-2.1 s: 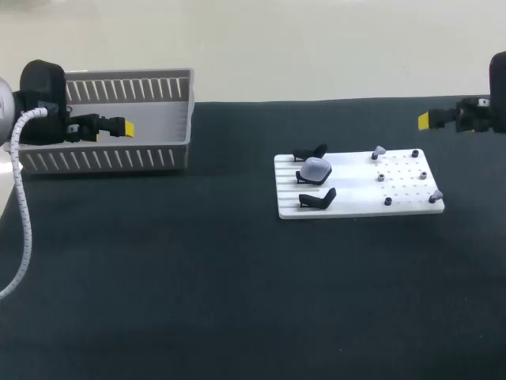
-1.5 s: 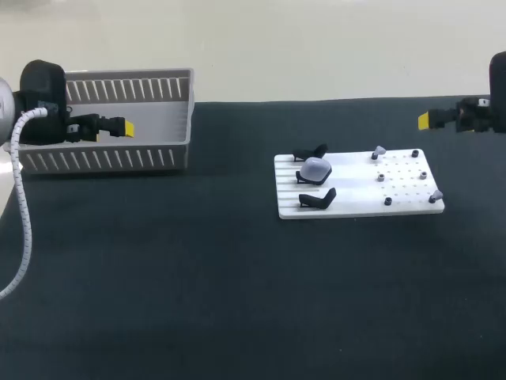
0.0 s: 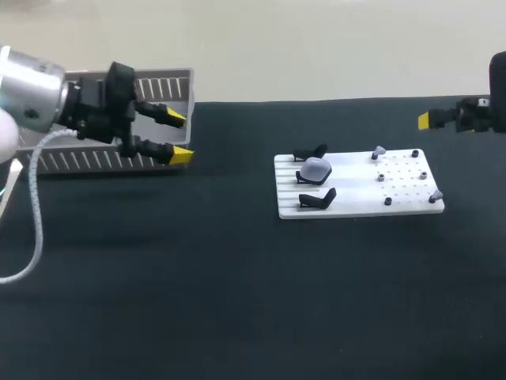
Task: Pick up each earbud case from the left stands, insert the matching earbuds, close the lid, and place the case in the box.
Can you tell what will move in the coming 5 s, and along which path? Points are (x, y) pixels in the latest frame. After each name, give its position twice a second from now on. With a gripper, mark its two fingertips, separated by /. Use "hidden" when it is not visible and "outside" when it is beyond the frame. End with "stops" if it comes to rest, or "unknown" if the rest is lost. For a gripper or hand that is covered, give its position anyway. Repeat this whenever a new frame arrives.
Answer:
robot's left gripper: (182, 125)/(188, 157) (218, 139)/(221, 168) (243, 146)/(243, 176) (245, 144)/(245, 174) (255, 146)/(255, 177) (277, 155)/(276, 186) (285, 157)/(283, 186) (291, 161)/(289, 181) (297, 162)/(295, 180) (304, 164)/(301, 180) (308, 166)/(305, 180)

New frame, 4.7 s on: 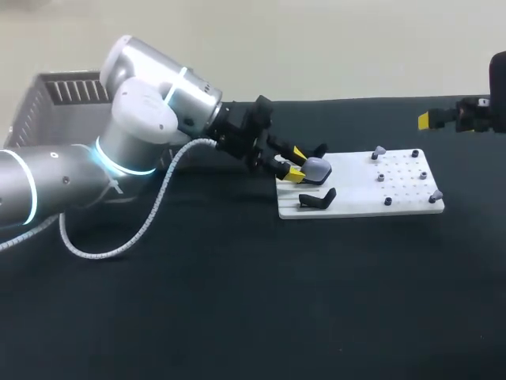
lavender earbud case: (315, 169) (315, 169) (315, 169) (315, 169) (315, 169) (315, 169) (315, 169) (316, 168) (315, 167) (314, 160) (312, 154)
robot's left gripper: (305, 165)/(302, 180) (308, 166)/(305, 179) (307, 169)/(306, 184) (307, 170)/(306, 185) (308, 169)/(307, 183) (308, 169)/(308, 182) (311, 169)/(310, 182) (311, 170)/(311, 180) (310, 169)/(309, 180) (310, 164)/(309, 174) (309, 147)/(308, 158)

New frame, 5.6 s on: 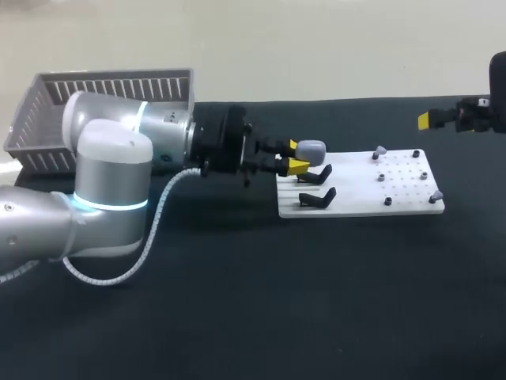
robot's right gripper: (422, 125)/(457, 128) (422, 125)/(457, 128) (422, 125)/(457, 128) (401, 137)/(436, 138) (372, 159)/(408, 157) (338, 159)/(377, 155) (320, 162)/(360, 157) (317, 163)/(360, 158) (317, 162)/(361, 158) (320, 154)/(365, 151) (344, 147)/(393, 141)

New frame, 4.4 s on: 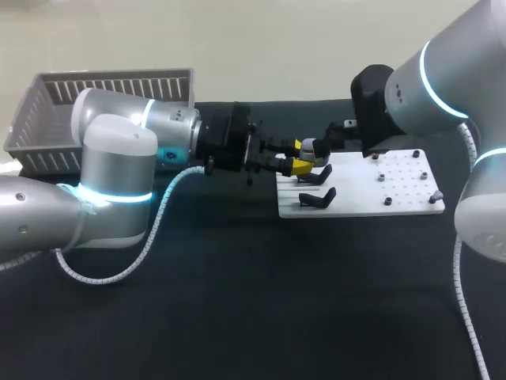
lavender earbud: (436, 196) (436, 196) (436, 196) (436, 196) (436, 196) hidden hidden hidden (438, 196) (439, 189) (432, 174)
robot's right gripper: (319, 157)/(364, 154) (335, 145)/(382, 139) (384, 172)/(436, 162) (419, 193)/(467, 179) (428, 200)/(462, 186) (431, 202)/(454, 190) (432, 204)/(449, 194) (434, 201)/(450, 192) (434, 201)/(448, 193) (435, 190)/(442, 186) (428, 178)/(438, 176)

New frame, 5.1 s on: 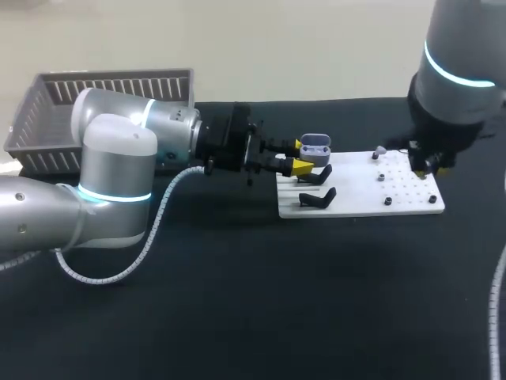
lavender earbud: (430, 170) (388, 157) (361, 151) (344, 149) (330, 146) (325, 142) (323, 139) (324, 139) (323, 141) (322, 142) (321, 144)
robot's right gripper: (423, 174)/(433, 172) (376, 157)/(387, 156) (364, 153)/(375, 152) (348, 152)/(358, 154) (327, 145)/(337, 148) (326, 141)/(336, 143) (322, 138)/(332, 140) (324, 139)/(333, 142) (319, 137)/(327, 140) (319, 141)/(328, 143) (320, 143)/(328, 145)

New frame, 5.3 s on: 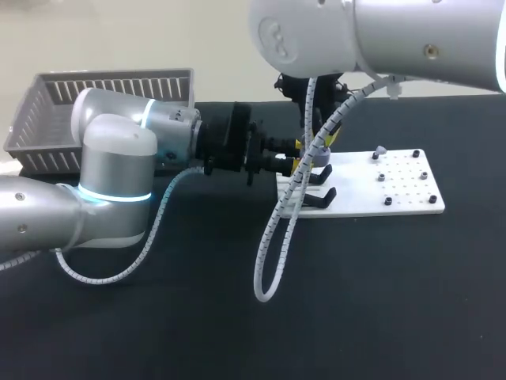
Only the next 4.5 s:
robot's right gripper: (321, 143)/(329, 145) (321, 146)/(329, 148) (309, 138)/(336, 148) (336, 128)/(384, 150) (373, 129)/(422, 154) (380, 124)/(425, 144) (371, 133)/(415, 146) (372, 142)/(407, 151) (375, 148)/(393, 152) (376, 150)/(393, 155)

